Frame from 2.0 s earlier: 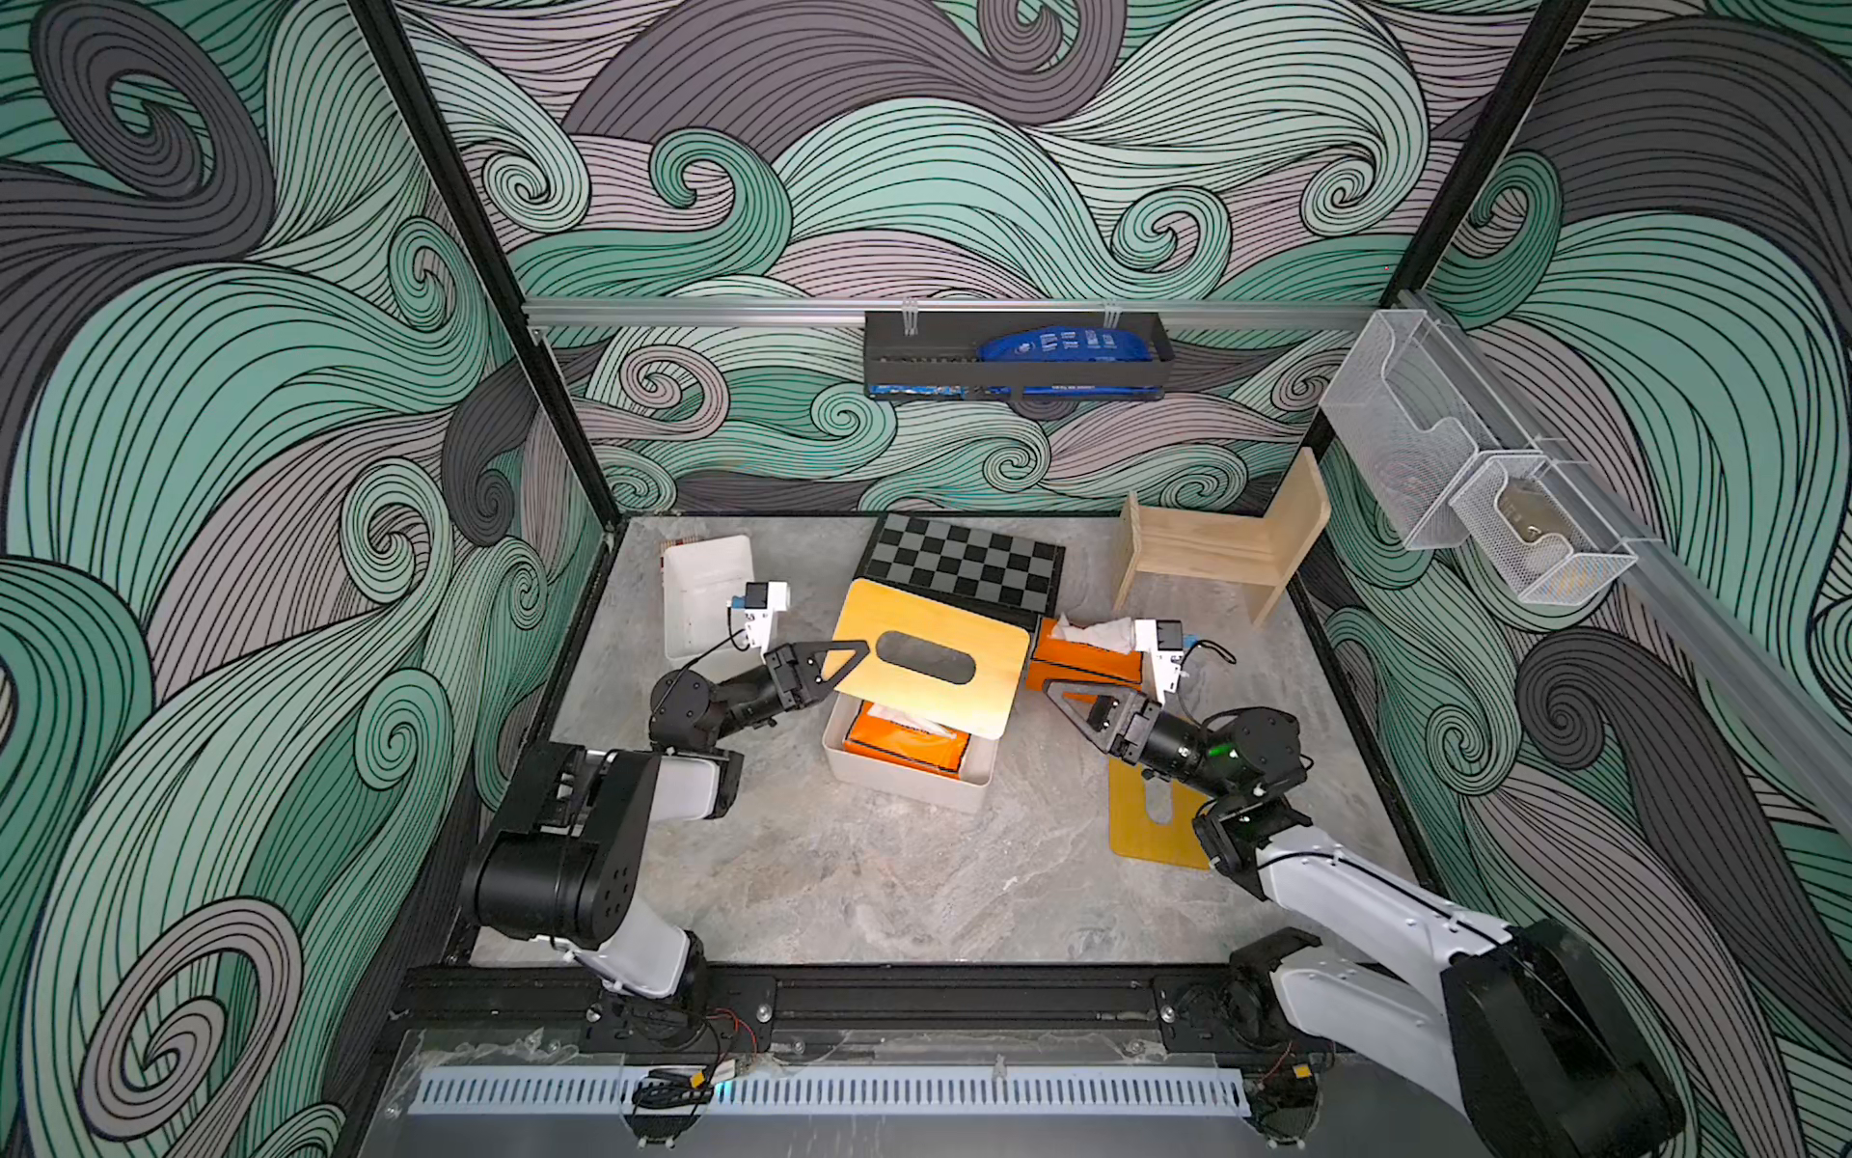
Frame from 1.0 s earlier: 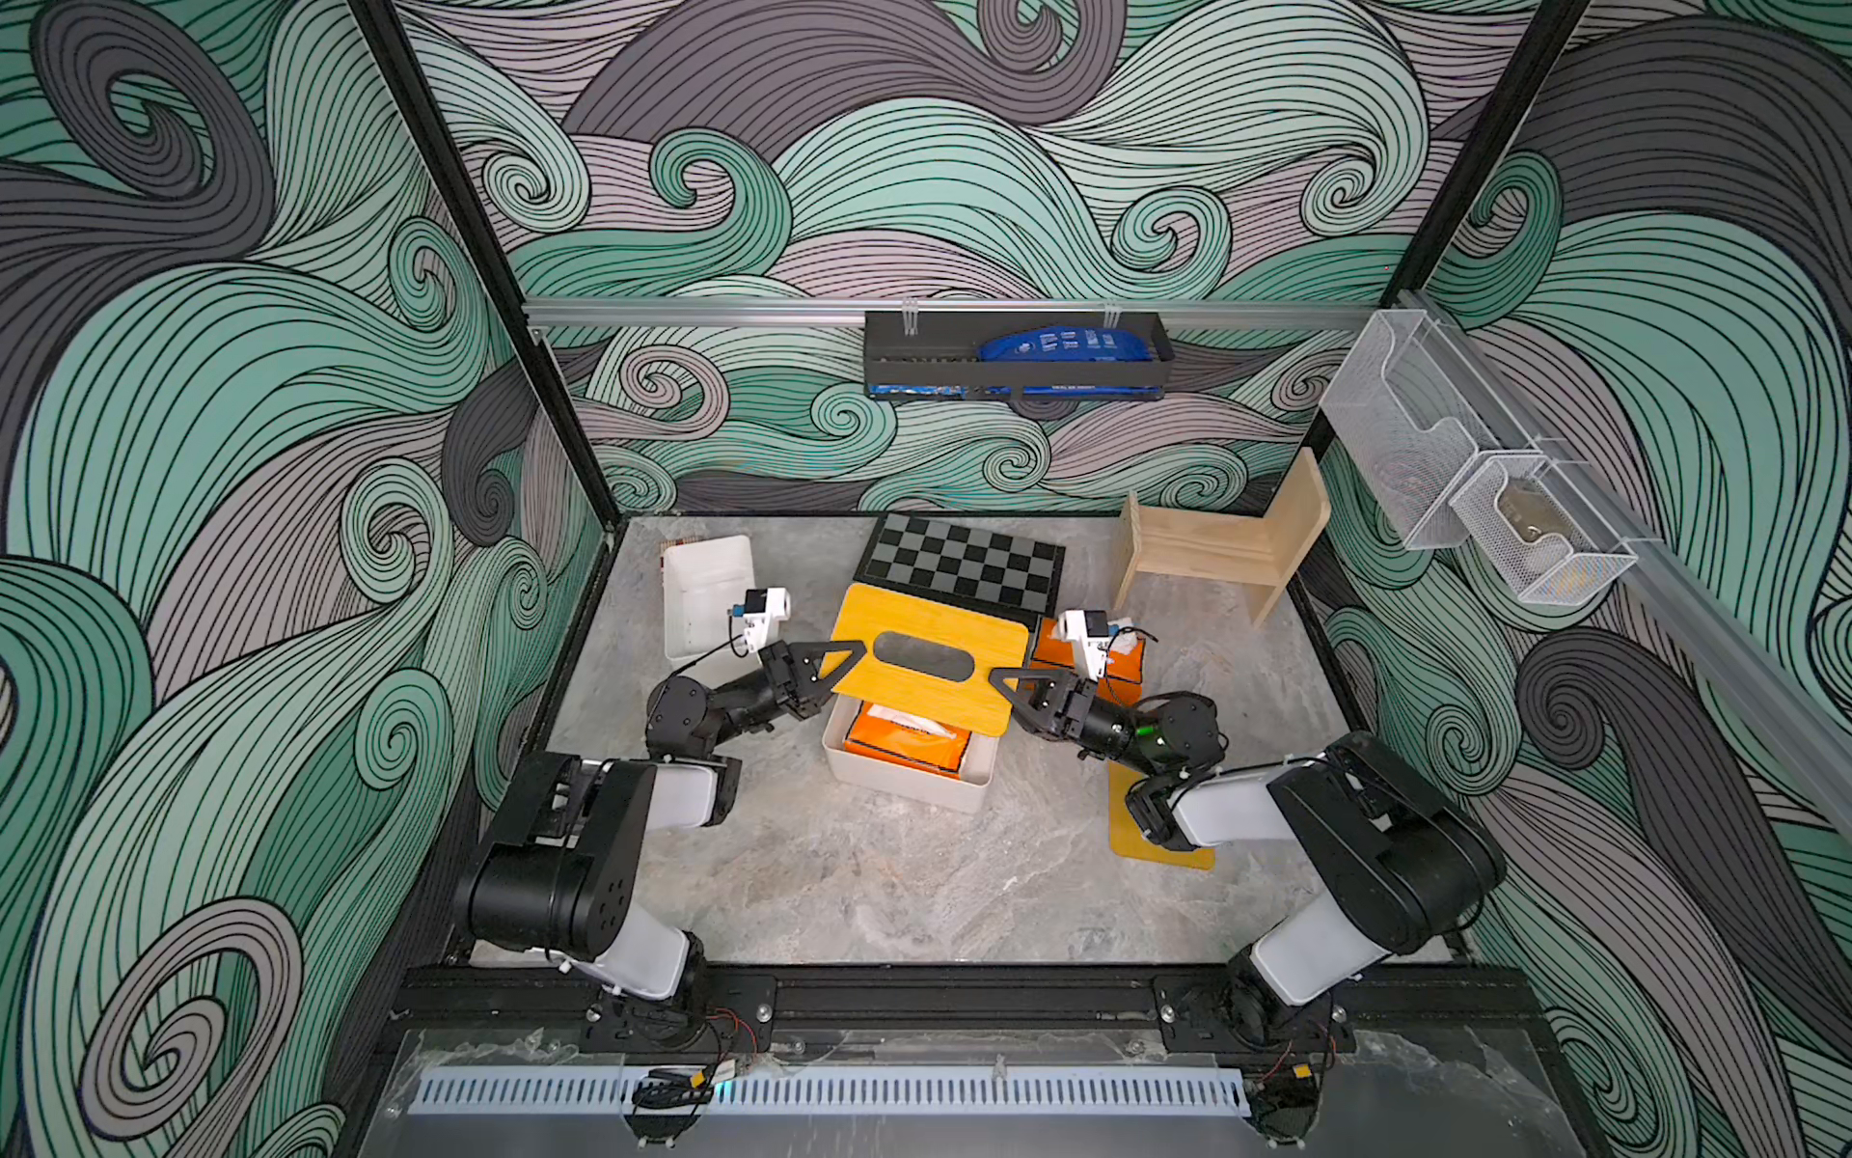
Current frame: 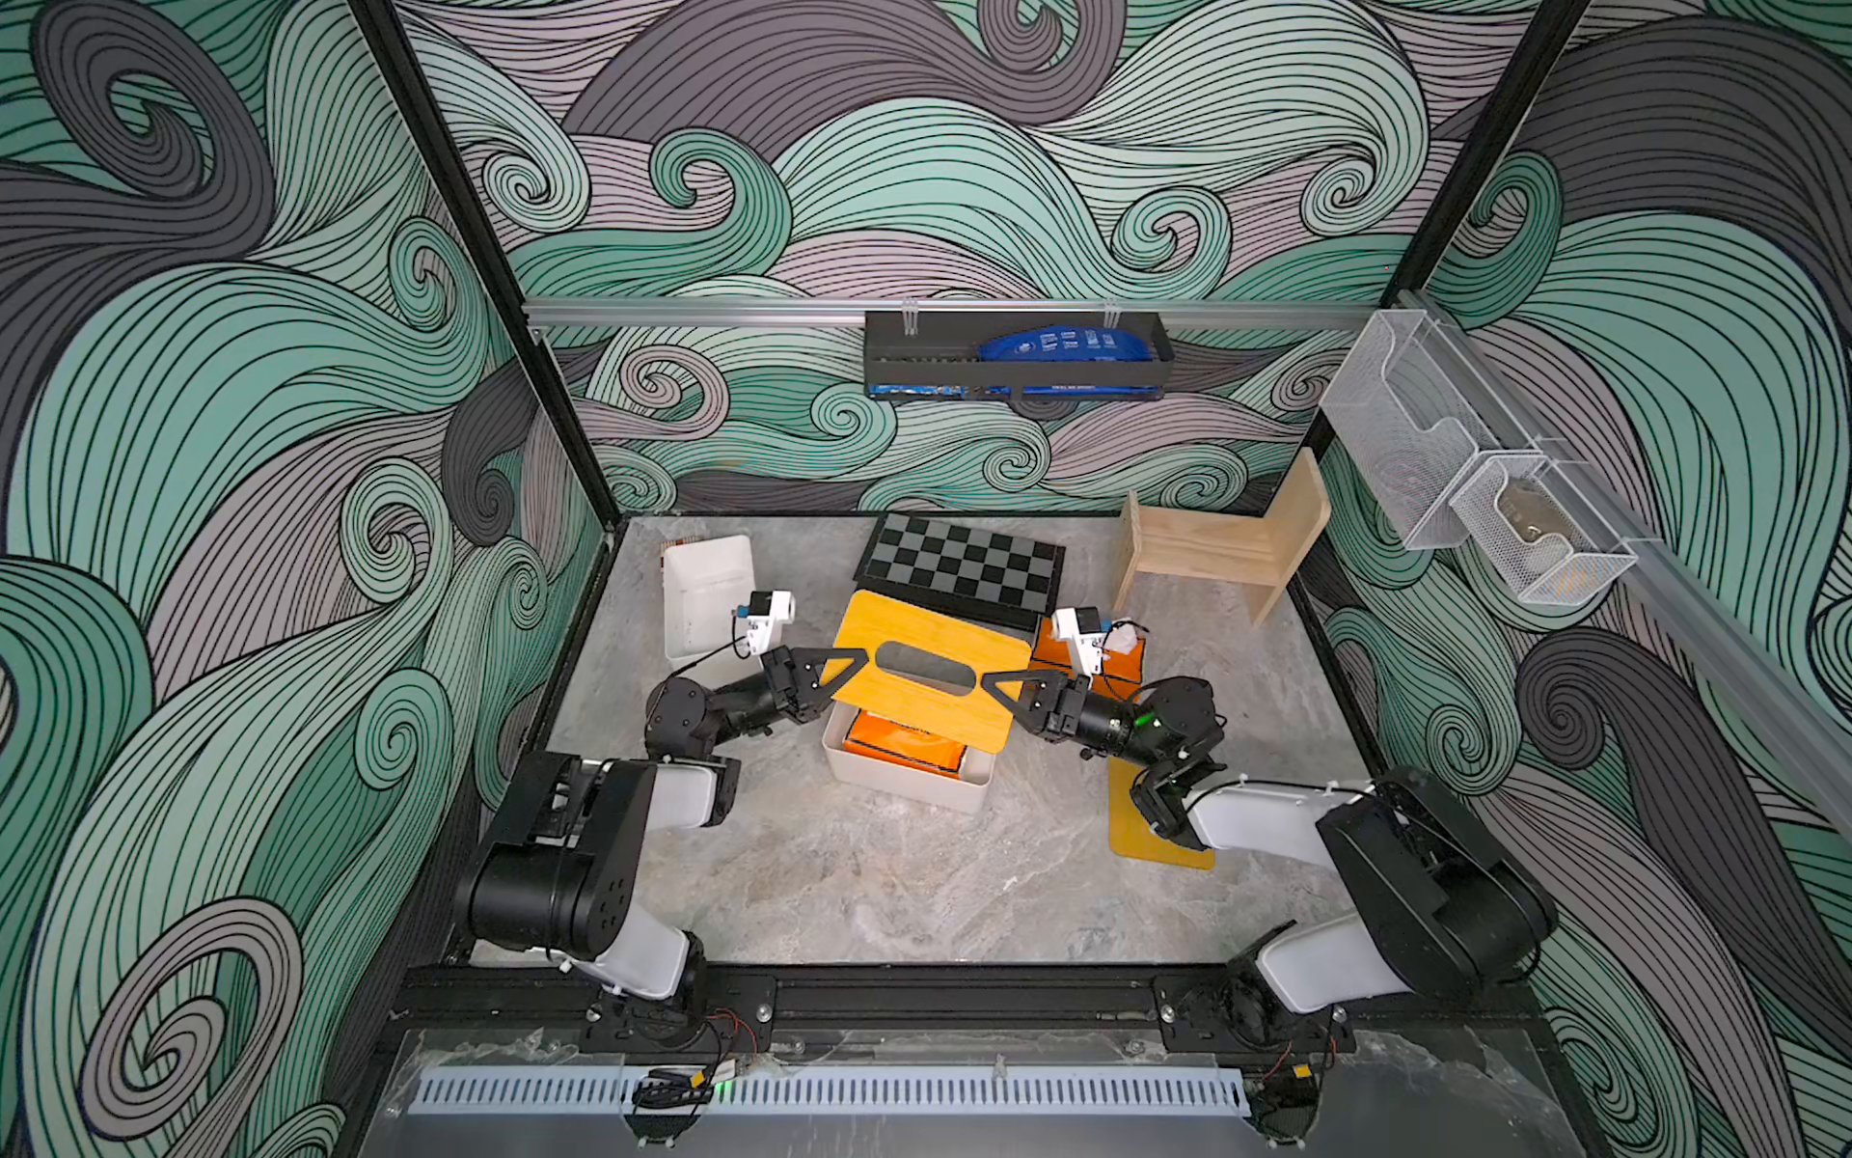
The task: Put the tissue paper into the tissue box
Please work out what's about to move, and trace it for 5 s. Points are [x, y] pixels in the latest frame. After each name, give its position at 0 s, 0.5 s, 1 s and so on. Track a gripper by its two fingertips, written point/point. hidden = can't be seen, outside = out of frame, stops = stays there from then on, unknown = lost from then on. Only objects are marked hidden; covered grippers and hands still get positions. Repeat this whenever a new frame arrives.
yellow slotted lid: [929, 669] [937, 669] [943, 698] [933, 713] [927, 715] stops
left gripper: [868, 651]/[865, 660] [877, 608]/[874, 622] [860, 628]/[845, 657] [852, 641]/[837, 673] [851, 655]/[834, 685] [851, 660]/[833, 689] [851, 660]/[833, 689] [851, 660]/[833, 689] [852, 662]/[835, 691] [855, 666]/[838, 693] [876, 686]/[859, 710]
right gripper: [981, 675]/[984, 686] [995, 675]/[998, 686] [995, 698]/[998, 706] [983, 708]/[985, 717] [976, 709]/[979, 718] [970, 709]/[973, 718] stops

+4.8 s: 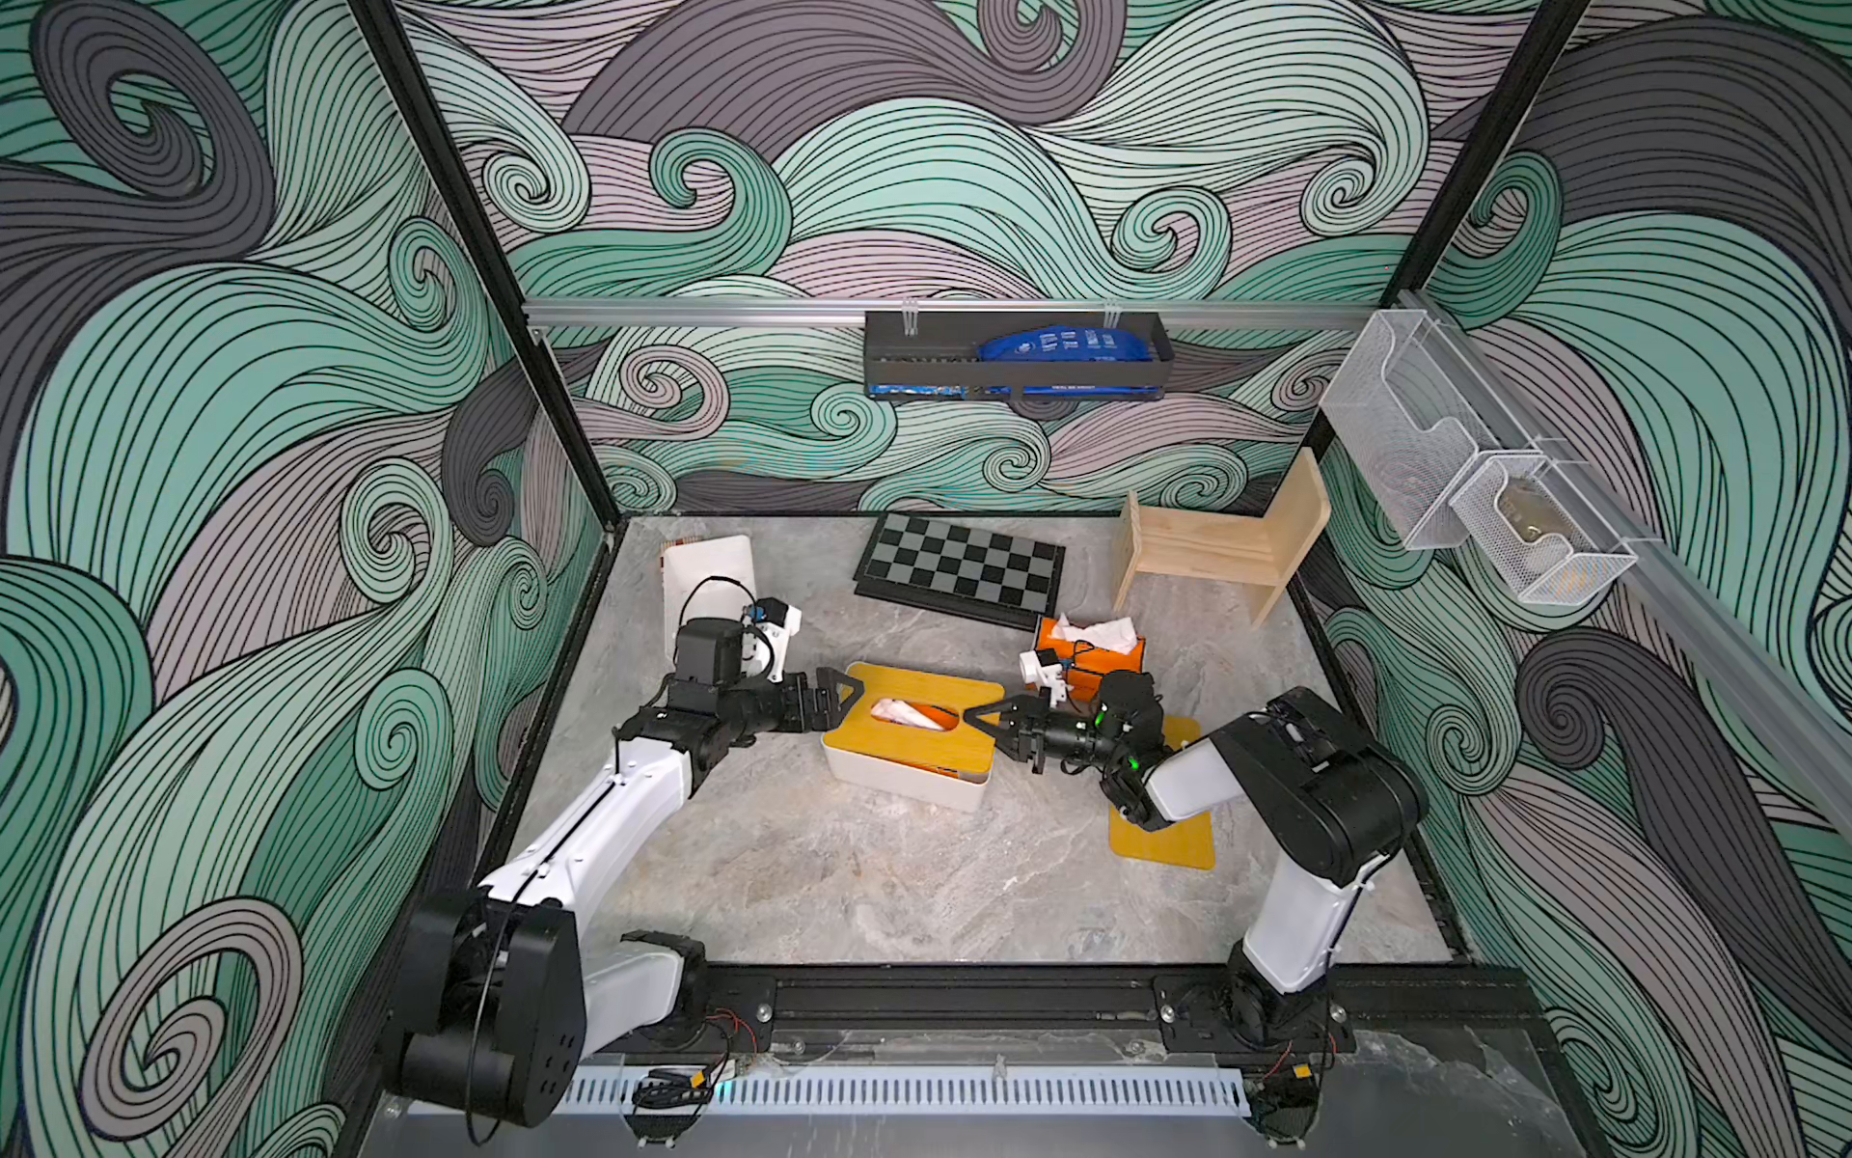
right gripper: [961, 709]/[964, 718] [961, 709]/[964, 718] [961, 709]/[964, 718] [959, 709]/[962, 718] [958, 709]/[961, 718] [958, 707]/[963, 720] [962, 703]/[971, 725] [977, 696]/[991, 727] [1009, 686]/[1019, 715] [1011, 665]/[1027, 689] [980, 690]/[999, 718]

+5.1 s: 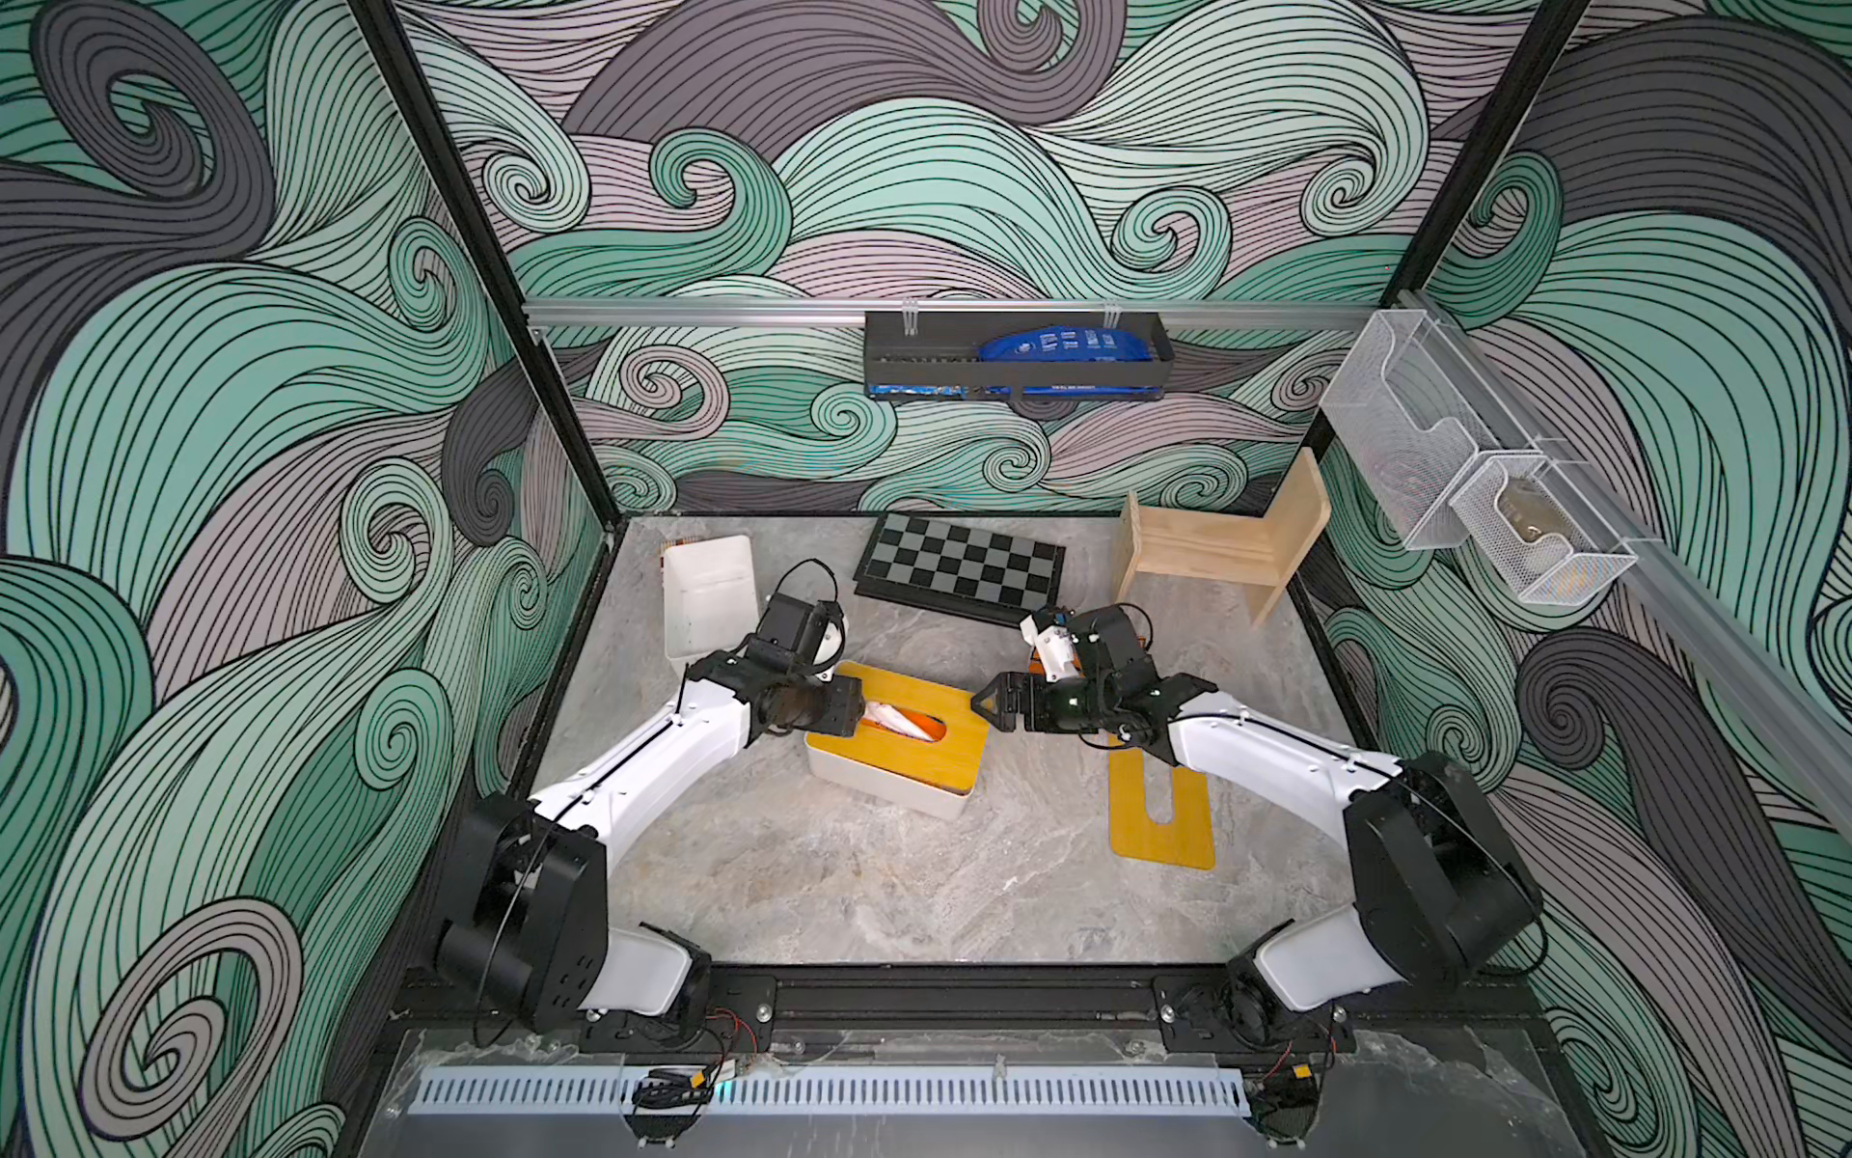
right gripper: [972, 698]/[992, 727] [972, 715]/[995, 741] [968, 717]/[993, 747] [970, 713]/[996, 748] [978, 717]/[1004, 754] [988, 731]/[1014, 766] [987, 737]/[1013, 772] [984, 736]/[1010, 770] [985, 730]/[1010, 764] stops

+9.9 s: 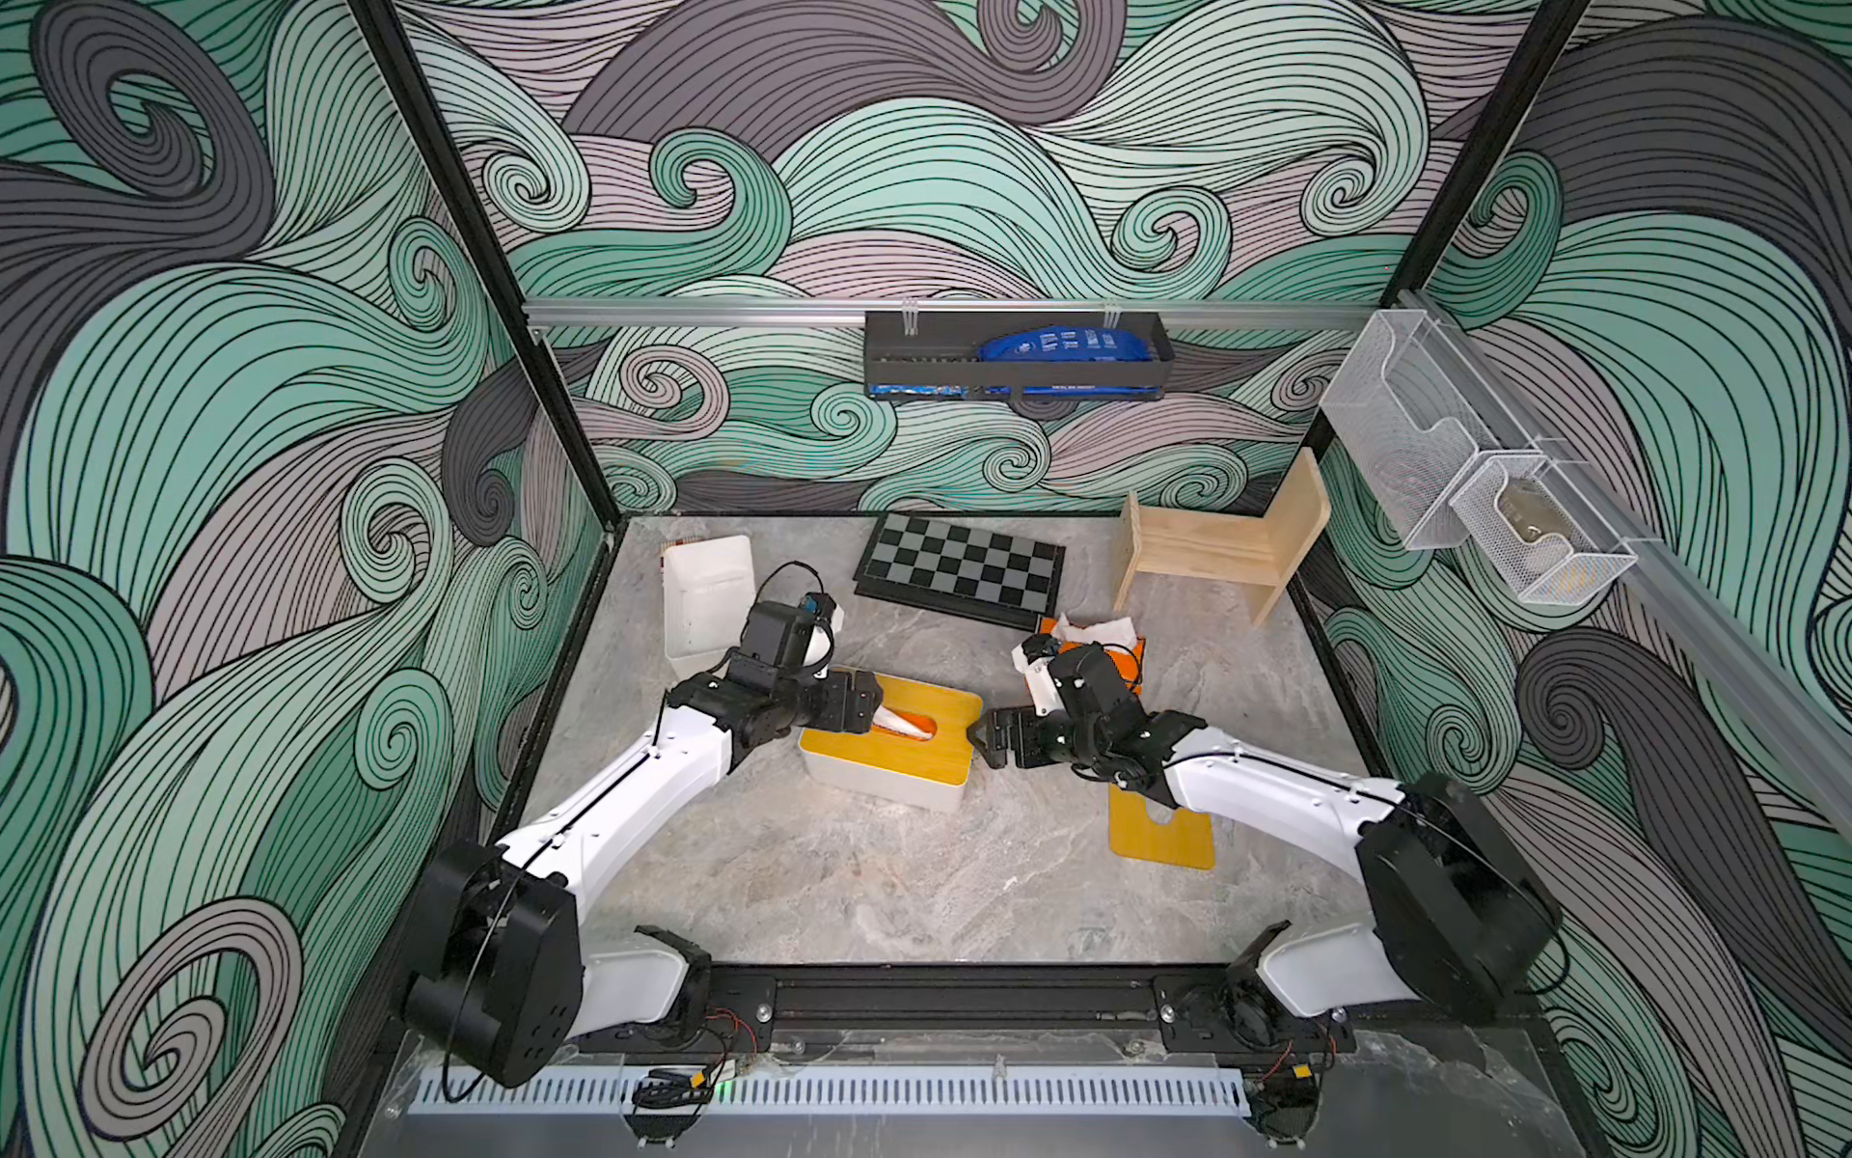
left gripper: [883, 692]/[868, 727] [863, 674]/[847, 727] [847, 658]/[830, 725] [842, 648]/[828, 718] [842, 648]/[828, 718] [842, 648]/[828, 718] [842, 648]/[828, 718] [842, 648]/[828, 718] [832, 648]/[828, 711] [810, 625]/[816, 683] [802, 600]/[814, 654]
right gripper: [967, 730]/[992, 767] [926, 709]/[957, 748] [891, 700]/[926, 739] [878, 730]/[915, 765] [885, 718]/[916, 755] [893, 705]/[917, 744] [895, 693]/[921, 736] [891, 680]/[932, 730] [956, 777]/[999, 831] [967, 799]/[1010, 857] [937, 787]/[978, 841]

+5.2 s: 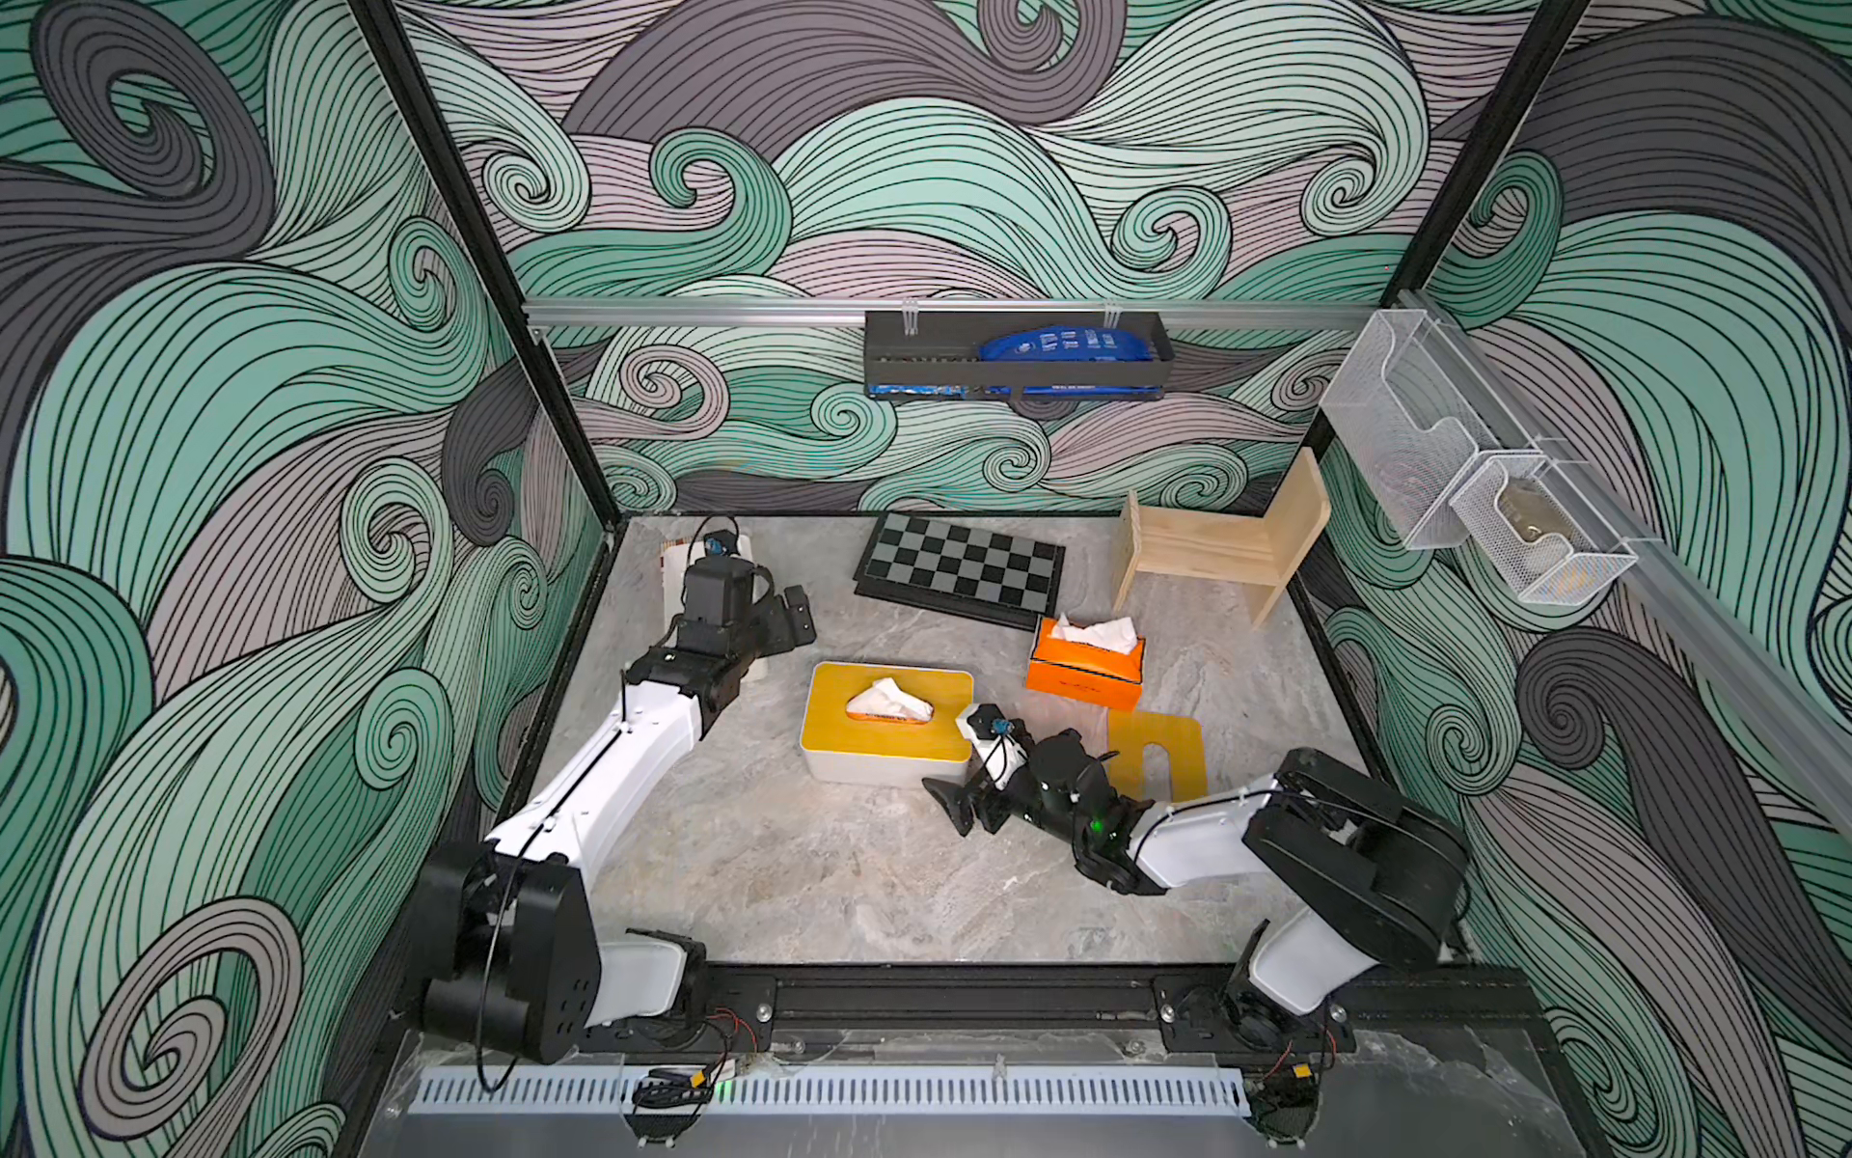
yellow slotted lid: [888, 709] [848, 698] [842, 698] [835, 697] [764, 689] [686, 695] stops
white tissue box: [888, 730] [851, 718] [845, 718] [838, 717] [767, 710] [691, 715] stops
orange tissue pack: [888, 721] [851, 709] [842, 709] [835, 709] [767, 701] [689, 706] stops
empty white box: [709, 602] [709, 608] [709, 608] [698, 590] [634, 464] [692, 487] [778, 586] [865, 686] [930, 763] [936, 779] [940, 790]
left gripper: [799, 588]/[813, 640] [787, 538]/[802, 585] [781, 565]/[793, 605] [736, 574]/[756, 580] [705, 499]/[728, 511] [741, 528]/[761, 534] [796, 631]/[811, 649] [851, 735]/[861, 764] [895, 814]/[901, 852] [910, 829]/[915, 865] [920, 840]/[926, 874]
right gripper: [923, 782]/[964, 834] [880, 747]/[915, 799] [871, 753]/[909, 805] [863, 760]/[898, 812] [790, 743]/[822, 795] [724, 774]/[755, 821] [862, 746]/[889, 802] [1001, 718]/[1022, 784] [1097, 697]/[1116, 768] [1077, 692]/[1103, 761] [1062, 689]/[1094, 756]

